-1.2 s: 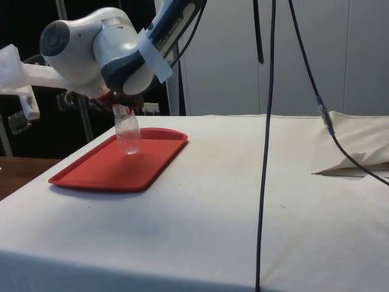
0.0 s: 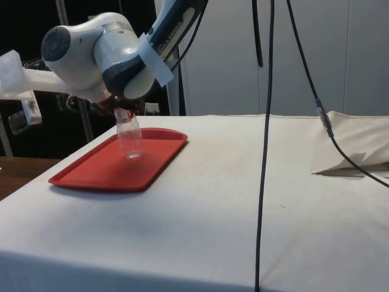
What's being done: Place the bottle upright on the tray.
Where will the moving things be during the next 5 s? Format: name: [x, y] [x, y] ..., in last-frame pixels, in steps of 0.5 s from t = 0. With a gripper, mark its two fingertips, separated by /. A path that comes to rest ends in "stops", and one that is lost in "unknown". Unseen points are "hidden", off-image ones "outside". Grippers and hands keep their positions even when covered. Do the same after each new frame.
black robot gripper: [134, 116]/[119, 115] [134, 116]/[119, 115] [137, 115]/[115, 115] [142, 114]/[110, 116] [141, 114]/[108, 116] [140, 114]/[106, 116] [137, 112]/[103, 114] [134, 110]/[100, 110] [131, 107]/[97, 106] [128, 104]/[94, 102] [125, 101]/[92, 98]

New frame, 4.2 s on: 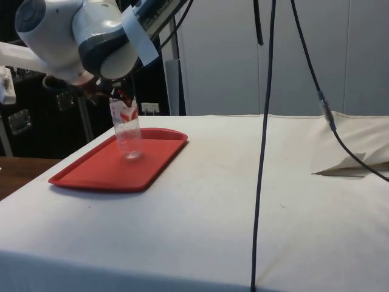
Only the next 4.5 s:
black robot gripper: [129, 106]/[96, 105] [126, 103]/[93, 101] [123, 100]/[90, 97] [120, 97]/[88, 92] [119, 91]/[86, 87] [122, 86]/[88, 82] [126, 81]/[92, 77] [131, 76]/[98, 73] [141, 75]/[109, 70] [150, 74]/[119, 68]

